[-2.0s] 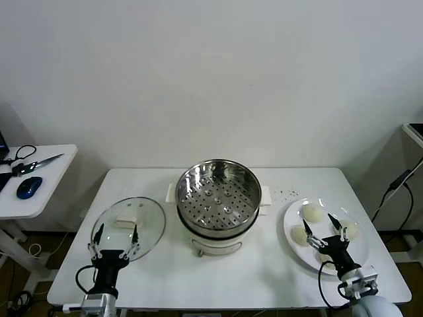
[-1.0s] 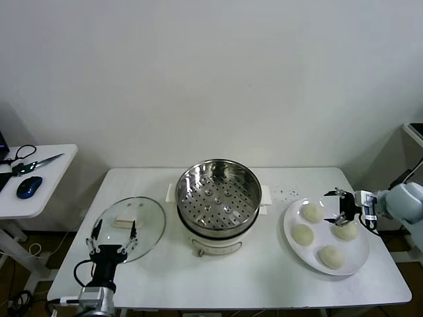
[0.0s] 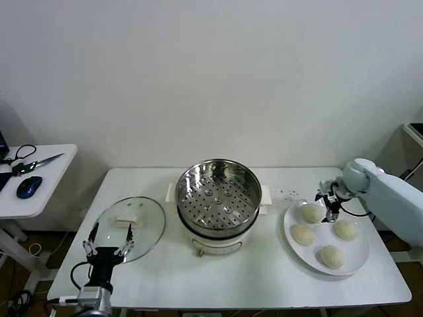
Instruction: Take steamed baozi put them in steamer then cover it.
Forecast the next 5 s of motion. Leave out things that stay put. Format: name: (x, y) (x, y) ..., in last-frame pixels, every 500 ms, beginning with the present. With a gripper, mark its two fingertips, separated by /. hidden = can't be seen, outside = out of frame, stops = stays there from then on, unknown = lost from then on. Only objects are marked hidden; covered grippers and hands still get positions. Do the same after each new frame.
white baozi: (313, 213) (310, 212) (310, 208) (277, 188) (243, 167) (221, 171) (217, 183) stops
robot's left gripper: (98, 222)/(130, 223) (97, 224)/(128, 224) (95, 225)/(128, 225) (98, 227)/(130, 228) (102, 230)/(134, 231) (102, 229)/(134, 231) (100, 234)/(132, 235) (98, 236)/(130, 238) (101, 236)/(133, 238) (97, 237)/(130, 239) (95, 239)/(128, 240)
robot's right gripper: (314, 203)/(319, 224) (313, 206)/(318, 223) (308, 195)/(315, 212) (275, 150)/(291, 164) (226, 155)/(246, 160) (212, 176)/(232, 177) (208, 186)/(229, 186) (212, 175)/(236, 177) (250, 152)/(269, 170) (297, 185)/(306, 209) (309, 219)/(315, 243)

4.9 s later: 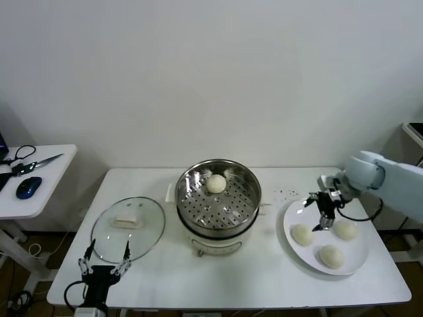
white baozi: (303, 234) (303, 234) (302, 224) (301, 206) (283, 192) (241, 184) (211, 185) (201, 200) (198, 205) stops
robot's left gripper: (95, 239)/(128, 240) (95, 241)/(128, 242) (96, 242)/(128, 243) (96, 242)/(128, 243) (103, 244)/(135, 246) (106, 246)/(137, 249) (104, 247)/(136, 250) (104, 250)/(136, 253) (104, 251)/(136, 253) (102, 250)/(134, 253) (100, 251)/(133, 253)
robot's right gripper: (309, 215)/(315, 239) (307, 225)/(311, 248) (304, 227)/(306, 246) (305, 211)/(307, 228) (278, 159)/(280, 177) (231, 162)/(232, 181) (204, 188)/(206, 207) (199, 193)/(201, 216) (217, 179)/(220, 202) (266, 183)/(271, 207) (312, 222)/(320, 248)

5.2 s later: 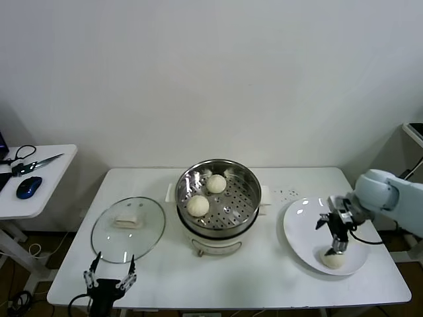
white baozi: (332, 257) (332, 257) (330, 256) (327, 238) (292, 185) (250, 177) (227, 202) (223, 213) (221, 218) stops
robot's right gripper: (323, 237)/(332, 263) (332, 243)/(341, 269) (329, 245)/(337, 268) (320, 222)/(329, 241) (277, 170)/(297, 182) (231, 180)/(253, 182) (216, 210)/(238, 207) (211, 222)/(237, 217) (215, 194)/(241, 194) (269, 158)/(288, 177) (333, 192)/(344, 216)

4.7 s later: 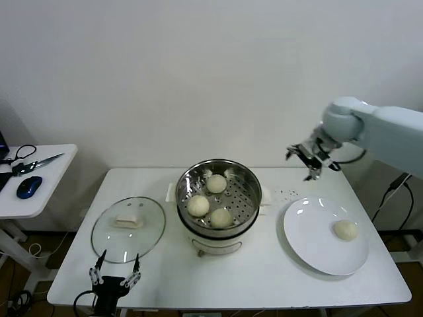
white baozi: (346, 230) (346, 230) (345, 229) (345, 229) (337, 216) (302, 179) (258, 163) (237, 181) (235, 195) stops
robot's left gripper: (107, 249)/(138, 252) (110, 249)/(141, 251) (107, 251)/(138, 253) (105, 251)/(136, 253) (104, 252)/(136, 254) (111, 250)/(142, 253) (117, 248)/(148, 252) (115, 246)/(146, 250) (114, 246)/(145, 251) (114, 245)/(145, 250) (109, 242)/(140, 246)
robot's right gripper: (300, 167)/(315, 189) (344, 205)/(353, 229) (348, 217)/(356, 240) (345, 221)/(352, 243) (340, 216)/(345, 234) (300, 164)/(302, 182) (251, 152)/(253, 171) (238, 176)/(241, 195) (237, 188)/(240, 207) (236, 182)/(239, 205) (232, 156)/(232, 180)

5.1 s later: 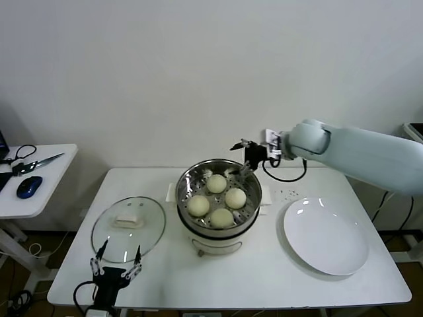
glass lid with white handle: (128, 229) (128, 229) (128, 229) (128, 229) (128, 229) (128, 229) (128, 229) (123, 227) (114, 222) (107, 206) (136, 192)
robot's left gripper: (108, 240)/(139, 244) (105, 230)/(137, 236) (101, 223)/(124, 237) (118, 219)/(125, 236) (128, 209)/(130, 225) (126, 201)/(127, 217) (126, 200)/(128, 211) (126, 206)/(127, 208) (115, 198)/(115, 200) (101, 181)/(102, 183) (128, 161)/(129, 163)
robot's right gripper: (234, 148)/(231, 173) (253, 134)/(238, 155) (288, 153)/(266, 167) (315, 181)/(291, 191) (328, 197)/(304, 204) (330, 201)/(306, 209) stops

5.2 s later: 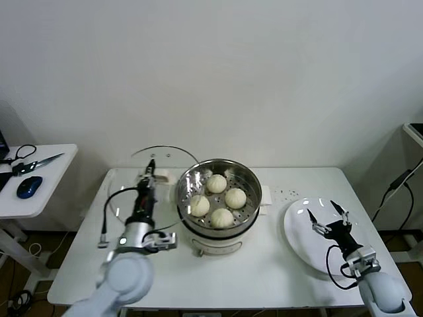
glass lid with white handle: (155, 189) (200, 190) (220, 193) stops
robot's left gripper: (150, 160)/(151, 162) (198, 161)/(198, 163) (219, 165)/(219, 167) (217, 168)/(217, 170) (216, 168)/(216, 170) (216, 169)/(216, 170) (215, 165)/(216, 176) (206, 165)/(209, 184) (158, 169)/(174, 187) (111, 199)/(141, 207) (98, 222)/(130, 222)
robot's right gripper: (331, 205)/(308, 213) (334, 208)/(311, 216) (335, 209)/(312, 217) (334, 208)/(311, 216) (334, 209)/(310, 217) (333, 209)/(310, 217) (334, 209)/(310, 217) (333, 207)/(309, 215) (332, 208)/(308, 215) (327, 211)/(303, 218) (323, 214)/(300, 220)

